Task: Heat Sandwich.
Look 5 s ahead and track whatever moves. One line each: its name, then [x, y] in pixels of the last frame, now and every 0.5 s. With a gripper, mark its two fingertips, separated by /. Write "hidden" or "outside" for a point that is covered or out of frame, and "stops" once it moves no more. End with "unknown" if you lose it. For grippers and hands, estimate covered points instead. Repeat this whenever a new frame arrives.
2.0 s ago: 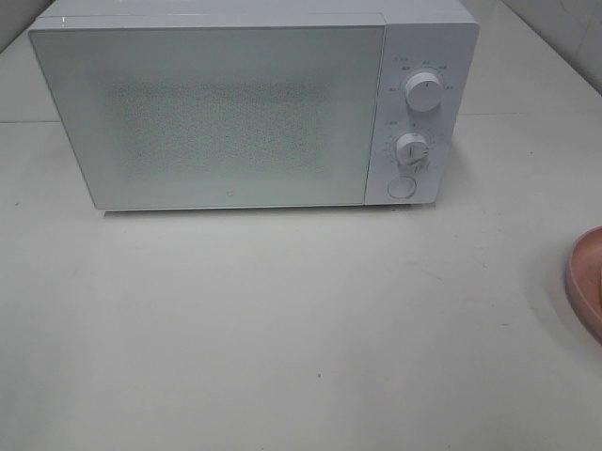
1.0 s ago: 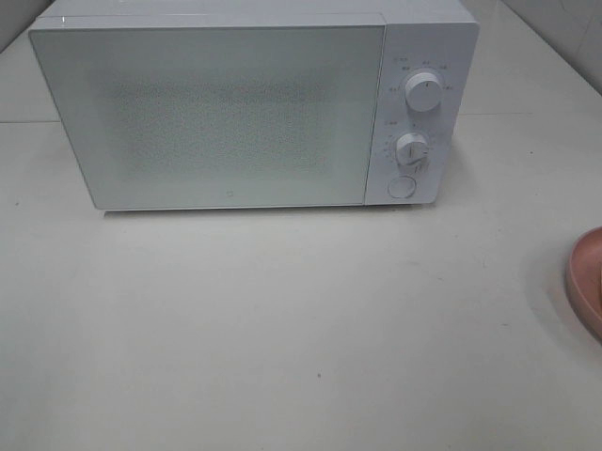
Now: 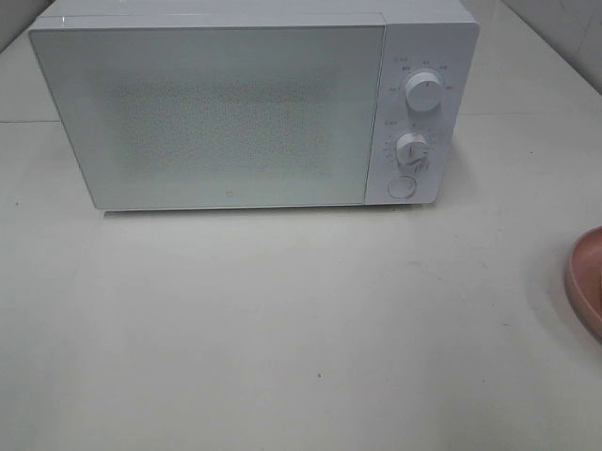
black robot gripper: outside outside [544, 117]/[586, 96] [511, 111]/[556, 107] [483, 141]/[533, 154] [469, 153]/[516, 172] [455, 165]/[500, 190] [453, 169]/[482, 215] [460, 166]/[463, 231] [458, 194]/[461, 205] [452, 195]/[454, 205]

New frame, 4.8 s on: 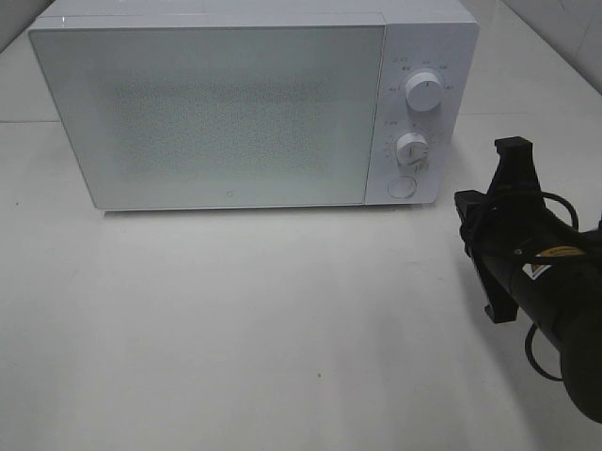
white microwave door: [218, 116] [218, 116] [218, 116] [218, 116] [218, 116] [218, 116] [218, 116] [192, 154] [143, 204] [126, 214] [122, 216]
black robot gripper: [457, 195]/[460, 206] [444, 195]/[446, 204] [430, 194]/[432, 203] [415, 193]/[417, 201] [403, 188]/[405, 196] [399, 185]/[401, 193] [397, 184]/[399, 191] stops

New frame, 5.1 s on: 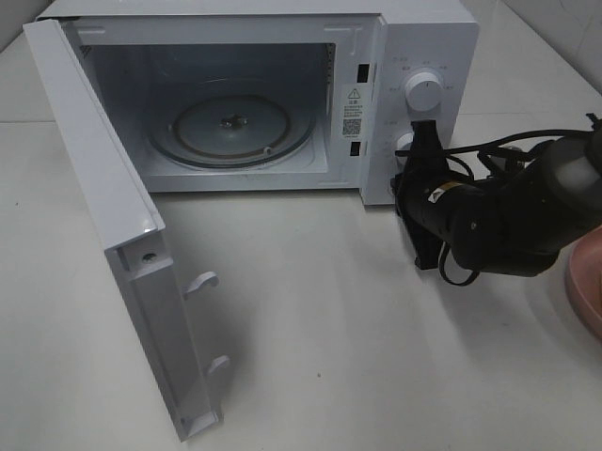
black robot gripper: [395, 181]/[397, 190] [398, 195]/[400, 202] [397, 225]/[402, 231] [418, 248]/[424, 250] [485, 276]/[527, 276] [532, 286]/[593, 283] [544, 275]/[600, 271] [536, 293]/[600, 287] [529, 311]/[598, 303] [536, 316]/[598, 306] [567, 308]/[583, 301]

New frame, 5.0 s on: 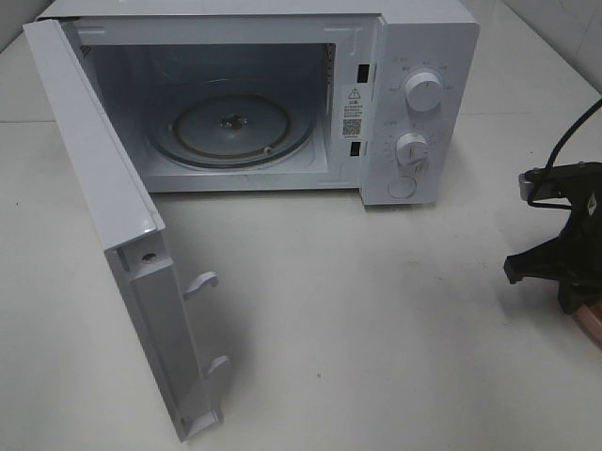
pink plate with sandwich: [600, 288] [600, 287] [600, 273] [600, 262] [600, 252] [600, 243] [561, 252] [529, 227] [457, 218] [419, 215] [370, 221]
black robot gripper: [567, 308]/[583, 301] [578, 314]/[590, 307] [589, 310]/[599, 303] [586, 305]/[595, 297] [574, 301]/[583, 292] [561, 299]/[570, 289] [536, 299]/[545, 288] [517, 288]/[524, 275] [485, 278]/[490, 265] [467, 274]/[471, 261] [435, 272]/[440, 259]

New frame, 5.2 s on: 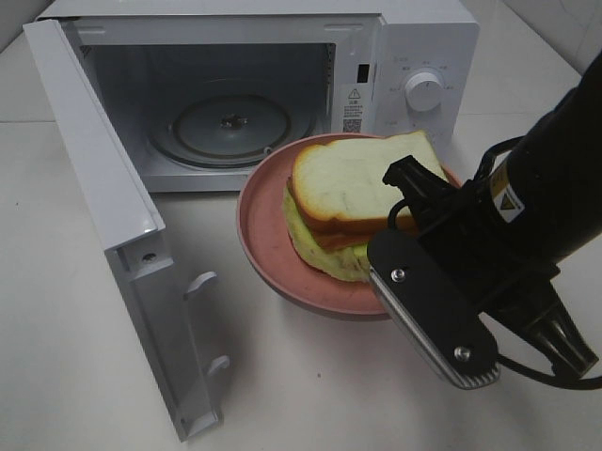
pink plate with sandwich: [350, 223] [324, 219] [298, 216] [265, 196] [245, 178] [228, 163] [227, 144] [235, 127] [239, 124] [235, 122] [234, 122]
black robot gripper: [422, 272]/[427, 258] [393, 265]/[398, 252] [364, 258]/[369, 246] [323, 233]/[328, 221] [295, 210]/[298, 199] [268, 192]/[272, 180] [259, 170]/[262, 160] [260, 154]/[262, 145] [263, 151]/[266, 142] [261, 151]/[264, 141] [258, 157]/[267, 134]

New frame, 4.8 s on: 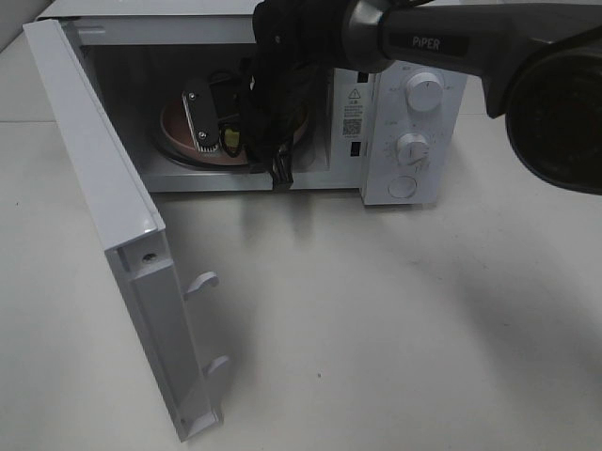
black robot gripper: [257, 157]/[265, 134] [261, 158]/[269, 133] [265, 159]/[274, 133] [287, 174]/[293, 139] [313, 190]/[320, 152] [344, 204]/[358, 167] [377, 219]/[398, 183] [403, 231]/[431, 195] outside outside outside

